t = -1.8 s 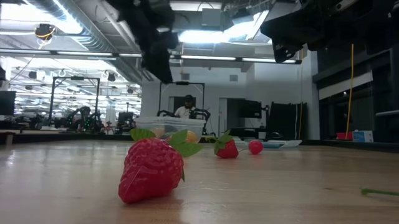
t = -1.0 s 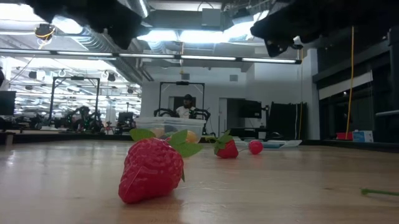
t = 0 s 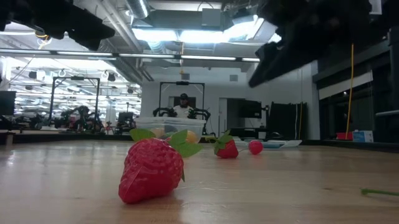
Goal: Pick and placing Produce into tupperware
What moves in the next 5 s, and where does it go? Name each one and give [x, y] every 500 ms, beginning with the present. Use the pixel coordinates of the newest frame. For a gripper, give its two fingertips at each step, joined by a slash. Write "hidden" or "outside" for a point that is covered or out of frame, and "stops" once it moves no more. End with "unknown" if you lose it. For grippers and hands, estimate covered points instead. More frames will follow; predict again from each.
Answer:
red cherry: [255, 147] [255, 147] [255, 147] [255, 147] [255, 147] [255, 147] [256, 147] [256, 101] [256, 55] [264, 45] [288, 35]
robot's left gripper: [114, 32]/[102, 24] [112, 34]/[101, 26] [94, 52]/[80, 44] [92, 55]/[78, 47] stops
robot's right gripper: [266, 80]/[251, 87] [264, 104]/[252, 105] [264, 110]/[253, 111] [262, 138]/[254, 136] [260, 154]/[252, 150] [257, 153]/[249, 149] [256, 152]/[253, 151] [245, 110]/[242, 113] [252, 55]/[250, 59] [260, 43]/[257, 48] [286, 22]/[280, 28]

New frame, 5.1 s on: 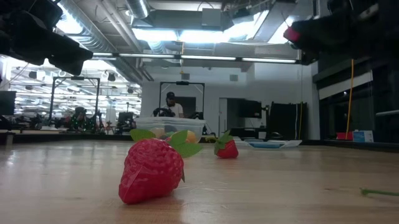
red cherry: [293, 34] [294, 34] [286, 54] [276, 68] [236, 80] [195, 93] [181, 102] [173, 111] [170, 114] [170, 115] [171, 121]
robot's right gripper: [290, 27]/[284, 33] [291, 28]/[285, 34] [280, 51]/[279, 55] [271, 66]/[270, 69] [232, 80]/[232, 82] [192, 92]/[192, 94] [176, 101]/[176, 103] [167, 113]/[167, 115] [166, 114]/[166, 116] [165, 115]/[165, 117] [164, 119]/[165, 122]

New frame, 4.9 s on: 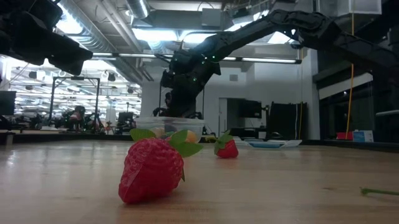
red cherry: [170, 118] [172, 134] stops
robot's left gripper: [91, 56]/[79, 48] [91, 56]/[79, 48] [91, 56]/[79, 48] [91, 57]/[79, 48] [87, 65]/[74, 56] [78, 58]/[63, 48] [55, 51]/[32, 37] [54, 47]/[32, 32] [53, 42]/[31, 27] [73, 47]/[57, 35] [103, 58]/[95, 50]
robot's right gripper: [165, 120]/[165, 122] [164, 119]/[165, 122] [165, 105]/[165, 105] [151, 83]/[151, 83] [129, 37]/[129, 40] [108, 23]/[108, 25] outside outside outside [249, 32]/[247, 33] [256, 35]/[253, 37]

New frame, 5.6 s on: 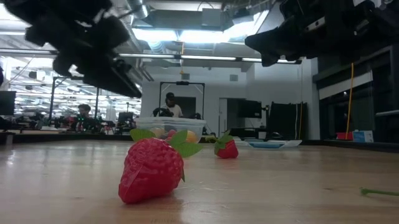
red cherry: hidden hidden hidden hidden hidden hidden [87, 140] [69, 141] [39, 142] [41, 142] [45, 142]
robot's left gripper: [141, 97]/[135, 96] [167, 110]/[162, 112] [170, 133]/[165, 137] [172, 133]/[167, 135] [172, 144]/[167, 148] [173, 146]/[168, 149] [177, 143]/[175, 144] [172, 145]/[171, 145] [179, 127]/[179, 127] [116, 131]/[112, 132] [90, 118]/[75, 120]
robot's right gripper: [246, 42]/[245, 43] [247, 42]/[245, 43] [247, 47]/[246, 48] stops

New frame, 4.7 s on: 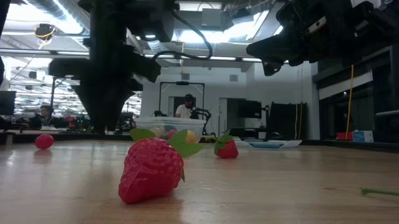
robot's left gripper: [111, 131]/[102, 132] [76, 113]/[62, 115] [65, 108]/[49, 110] [58, 105]/[45, 106] [37, 109]/[43, 107] [42, 123]/[50, 120] [38, 123]/[49, 121] [33, 138]/[45, 139] [34, 143]/[45, 145] [40, 142]/[52, 145] [42, 142]/[53, 144]

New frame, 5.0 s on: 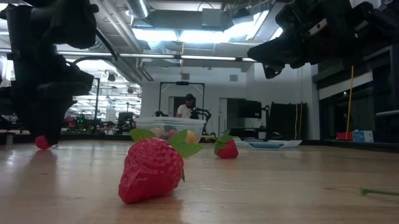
red cherry: [44, 142] [44, 142] [45, 142] [72, 132] [137, 107] [165, 81] [183, 56] [191, 44] [189, 57] [179, 88] [171, 105]
robot's left gripper: [42, 142]/[53, 144] [41, 148]/[52, 152] [41, 150]/[47, 152] [54, 148]/[58, 149] [142, 117]/[145, 113] [188, 75]/[189, 71] [198, 52]/[198, 46] [199, 43]/[198, 37] [198, 54]/[198, 50] [182, 90]/[184, 89] [173, 109]/[175, 109]

